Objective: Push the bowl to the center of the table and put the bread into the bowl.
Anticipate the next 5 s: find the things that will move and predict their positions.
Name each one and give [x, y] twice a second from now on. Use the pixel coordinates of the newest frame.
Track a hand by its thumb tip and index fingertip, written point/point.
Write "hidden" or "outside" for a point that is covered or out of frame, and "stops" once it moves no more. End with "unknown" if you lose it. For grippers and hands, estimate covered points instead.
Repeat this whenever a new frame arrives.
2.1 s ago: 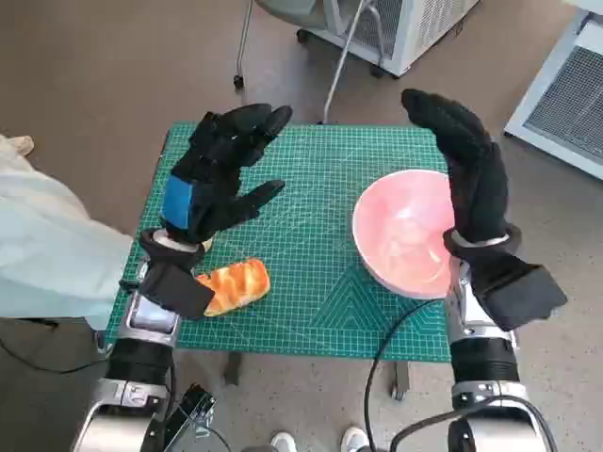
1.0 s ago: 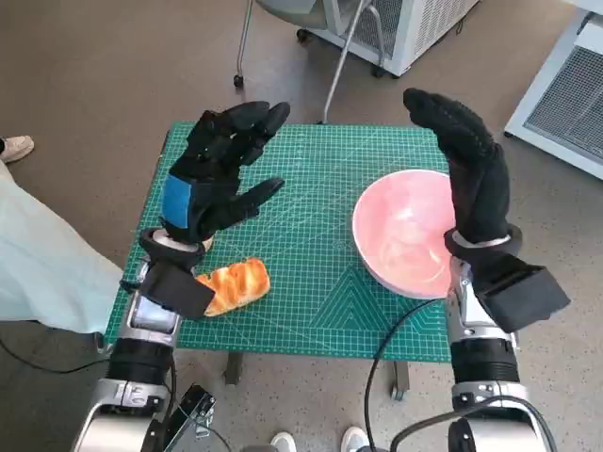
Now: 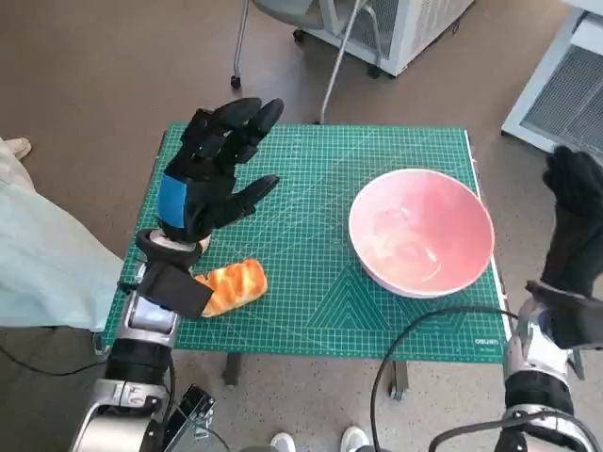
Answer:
pink bowl: [424, 234] [416, 232] [409, 230] [401, 229] [375, 225] [348, 221] [336, 219] stops
left robot hand: [276, 178]/[280, 103] [270, 180]/[273, 106] [264, 183]/[266, 109] [257, 186]/[259, 112] [244, 188]/[245, 114] [231, 190]/[230, 117] [222, 197]/[221, 126] [217, 218]/[217, 143] [213, 254]/[214, 162] [219, 288]/[222, 193] [232, 321]/[237, 231]
right robot hand: [601, 185]/[579, 155] [580, 188]/[551, 163] [558, 191]/[524, 170] [535, 195]/[496, 177] [509, 181]/[469, 165] [483, 167]/[442, 154] [472, 150]/[432, 139] [478, 138]/[429, 117] [493, 138]/[419, 85] [496, 139]/[413, 77] [491, 143]/[408, 85]

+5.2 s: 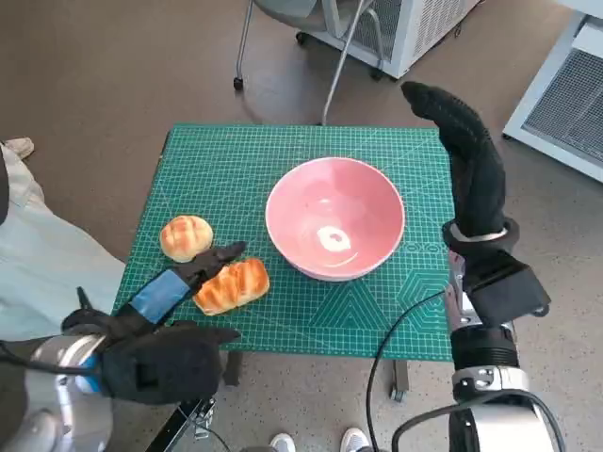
left robot hand: [236, 334]/[243, 246] [244, 324]/[246, 244] [244, 307]/[247, 241] [236, 290]/[251, 254] [211, 263]/[233, 225] [219, 240]/[241, 184] [236, 219]/[258, 143] [225, 301]/[253, 194] [235, 343]/[251, 232] [246, 340]/[253, 250] [245, 322]/[243, 248]
right robot hand: [489, 144]/[406, 88] [490, 146]/[408, 89] [492, 148]/[411, 91] [492, 149]/[411, 93] [494, 151]/[412, 94] [496, 153]/[413, 94] [498, 155]/[414, 95] [507, 155]/[423, 94] [503, 161]/[420, 104] stops

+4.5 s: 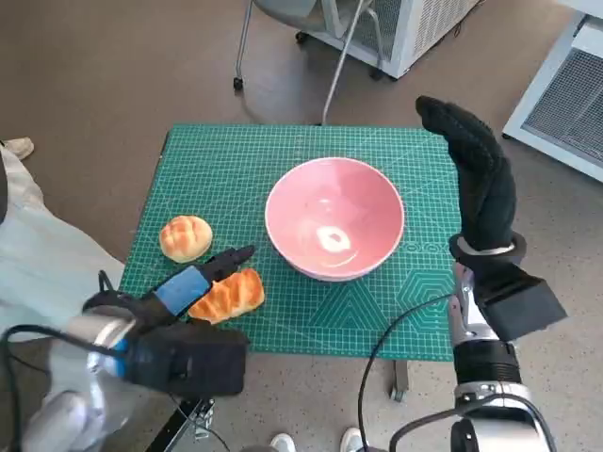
long bread loaf: [225, 297] [226, 295] [222, 286] [214, 281] [213, 288] [206, 240] [253, 165] [299, 185] [335, 203] [335, 213] [335, 223]
left robot hand: [246, 340]/[253, 250] [245, 322]/[243, 248] [245, 308]/[237, 250] [232, 302]/[238, 248] [224, 312]/[249, 265] [221, 269]/[244, 212] [269, 203]/[301, 129] [306, 219]/[341, 160] [332, 229]/[369, 180] [312, 222]/[344, 160] [293, 214]/[320, 139]

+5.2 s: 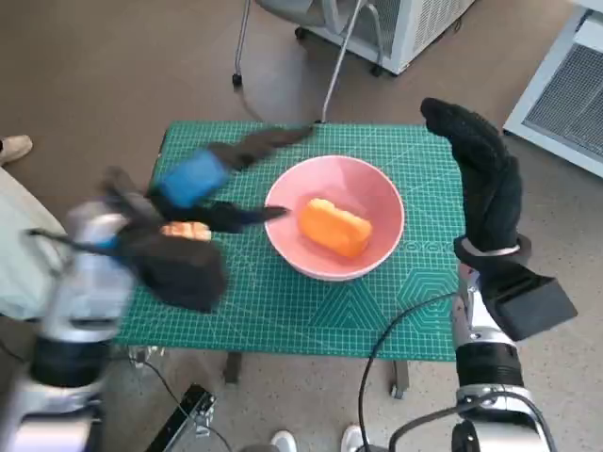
round bread bun: [187, 238] [187, 238] [187, 238] [187, 238] [187, 238] [187, 238] [187, 238] [194, 244] [195, 227] [201, 157] [263, 133]
left robot hand: [285, 211]/[310, 131] [222, 233]/[239, 152] [158, 255]/[169, 174] [153, 264]/[166, 186] [164, 271]/[181, 195] [181, 263]/[194, 200] [194, 256]/[211, 208] [193, 253]/[224, 231] [187, 236]/[220, 215] [205, 179]/[227, 142] [262, 165]/[284, 128]

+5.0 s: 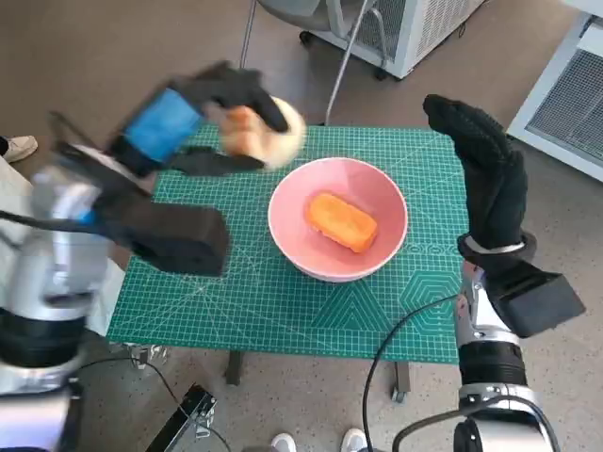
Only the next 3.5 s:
round bread bun: [263, 133] [329, 183] [343, 226] [334, 247] [307, 241] [312, 244] stops
left robot hand: [262, 165]/[284, 128] [324, 210]/[351, 186] [340, 246]/[371, 215] [341, 251]/[379, 186] [331, 226]/[353, 141] [290, 181]/[293, 81] [261, 168]/[266, 77] [263, 172]/[269, 86]
right robot hand: [517, 154]/[429, 101] [516, 154]/[428, 100] [524, 156]/[432, 99] [526, 158]/[432, 100] [527, 152]/[433, 95] [530, 136]/[436, 80] [525, 120]/[428, 65] [515, 118]/[420, 64]

